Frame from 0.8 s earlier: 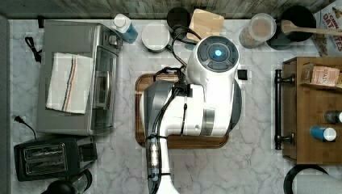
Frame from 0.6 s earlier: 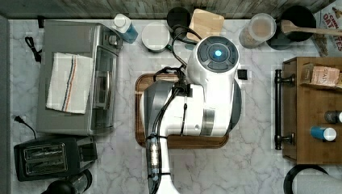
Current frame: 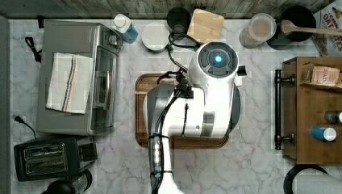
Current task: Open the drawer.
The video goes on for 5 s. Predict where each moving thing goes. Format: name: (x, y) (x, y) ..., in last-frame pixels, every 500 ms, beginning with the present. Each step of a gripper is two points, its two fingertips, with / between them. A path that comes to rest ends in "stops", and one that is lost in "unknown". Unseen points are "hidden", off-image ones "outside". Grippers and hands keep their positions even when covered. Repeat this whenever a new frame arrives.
wooden drawer with black handle: (313, 110) (313, 110) (313, 110) (313, 110) (313, 110) (313, 110) (313, 110) (313, 110) (313, 110) (312, 110) (300, 110)
gripper: (208, 96)/(186, 80) (225, 97)/(200, 90) (264, 94)/(240, 86) (293, 101)/(267, 96) (293, 101)/(268, 99) (284, 105)/(261, 104) (288, 106)/(264, 104) (287, 107)/(264, 104) (284, 104)/(261, 102) (281, 106)/(259, 103) (273, 106)/(251, 106)

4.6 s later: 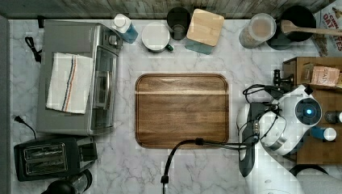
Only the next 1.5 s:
wooden drawer with black handle: (312, 110) (297, 110) (282, 110) (266, 110)
gripper: (280, 106)/(258, 104) (269, 106)/(248, 106) (244, 103)/(223, 102) (230, 104)/(208, 103)

